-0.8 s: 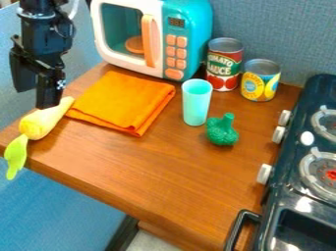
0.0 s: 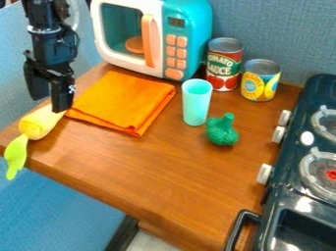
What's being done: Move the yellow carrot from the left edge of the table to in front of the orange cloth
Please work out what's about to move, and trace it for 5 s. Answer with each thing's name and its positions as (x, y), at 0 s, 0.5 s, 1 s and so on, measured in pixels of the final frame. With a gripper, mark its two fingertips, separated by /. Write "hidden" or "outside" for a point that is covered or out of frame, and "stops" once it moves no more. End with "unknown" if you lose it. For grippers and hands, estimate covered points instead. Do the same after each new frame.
yellow plush carrot with green leaves: (38, 127) (38, 127) (38, 127) (31, 124) (26, 103) (56, 89) (98, 106) (115, 131) (122, 145) (129, 158) (136, 172)
black robot gripper: (39, 99)/(61, 111) (34, 95)/(60, 106) (29, 98)/(55, 108) (26, 116)/(54, 126) (23, 99)/(47, 108) (57, 85)/(78, 94) (98, 102)/(118, 113) (114, 129)/(131, 141) (122, 140)/(142, 152) (129, 152)/(153, 163) (137, 164)/(163, 174)

